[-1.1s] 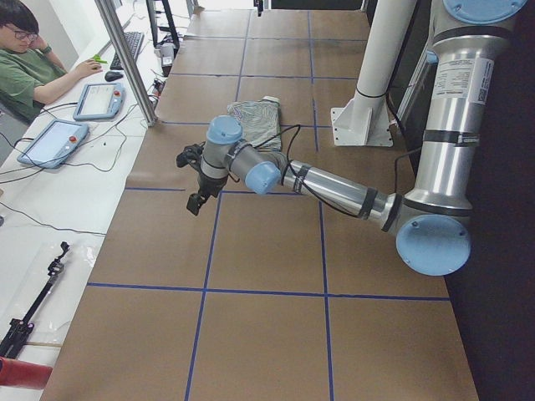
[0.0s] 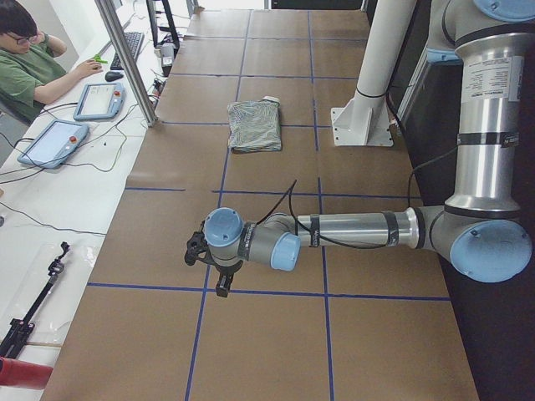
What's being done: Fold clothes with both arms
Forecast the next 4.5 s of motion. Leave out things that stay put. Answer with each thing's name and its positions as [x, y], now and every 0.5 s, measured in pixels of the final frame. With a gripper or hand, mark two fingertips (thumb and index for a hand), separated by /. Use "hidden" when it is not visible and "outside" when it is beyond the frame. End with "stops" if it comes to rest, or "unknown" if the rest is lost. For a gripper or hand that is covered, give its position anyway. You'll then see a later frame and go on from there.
hand on the left: [34, 42]/[30, 37] [35, 41]/[31, 36] [35, 40]/[31, 36] [35, 40]/[31, 36] [35, 40]/[31, 36] [35, 40]/[31, 36] [35, 40]/[31, 36] [37, 37]/[34, 33] [41, 31]/[42, 25] [44, 26]/[47, 20]
robot's left gripper: [226, 290]/[235, 261] [227, 287]/[235, 258] [230, 289]/[236, 259] [225, 299]/[232, 267] [224, 302]/[231, 270] stops

